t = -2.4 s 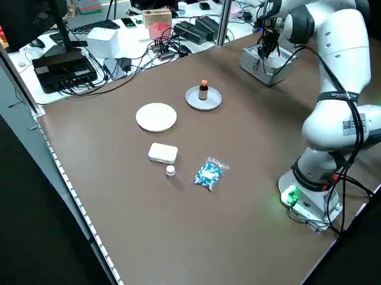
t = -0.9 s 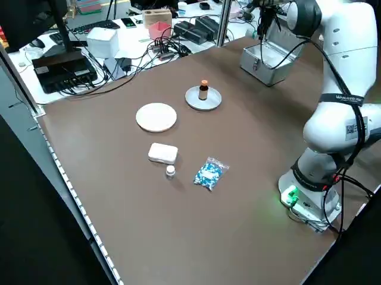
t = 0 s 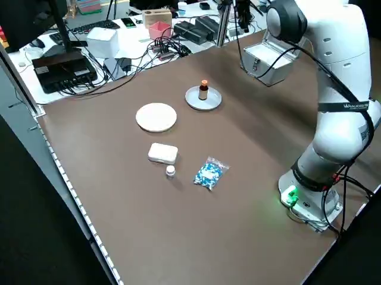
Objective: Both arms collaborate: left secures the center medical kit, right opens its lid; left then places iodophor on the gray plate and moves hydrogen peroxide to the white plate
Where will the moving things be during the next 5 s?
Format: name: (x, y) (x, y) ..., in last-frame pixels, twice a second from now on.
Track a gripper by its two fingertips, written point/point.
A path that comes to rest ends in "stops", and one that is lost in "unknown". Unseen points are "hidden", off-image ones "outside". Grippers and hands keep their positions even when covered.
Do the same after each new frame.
black robot gripper: (242, 28)/(248, 31) (223, 31)/(228, 35) (203, 36)/(209, 41) (188, 52)/(194, 57) (172, 68)/(178, 74) (159, 84)/(166, 89) (156, 97)/(163, 103) (156, 104)/(163, 109) (155, 110)/(163, 115) (155, 104)/(165, 111) (154, 99)/(166, 107)

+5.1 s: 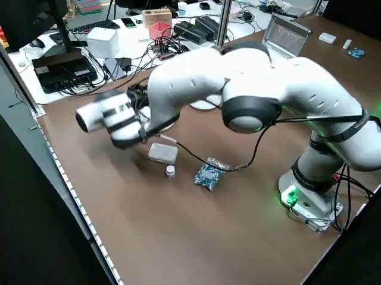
black robot gripper: (154, 98)/(166, 106) (168, 70)/(180, 78) (191, 54)/(201, 62) (199, 44)/(208, 52) (203, 37)/(209, 44) (206, 26)/(212, 33) (209, 14)/(214, 20) (211, 2)/(216, 8) stops

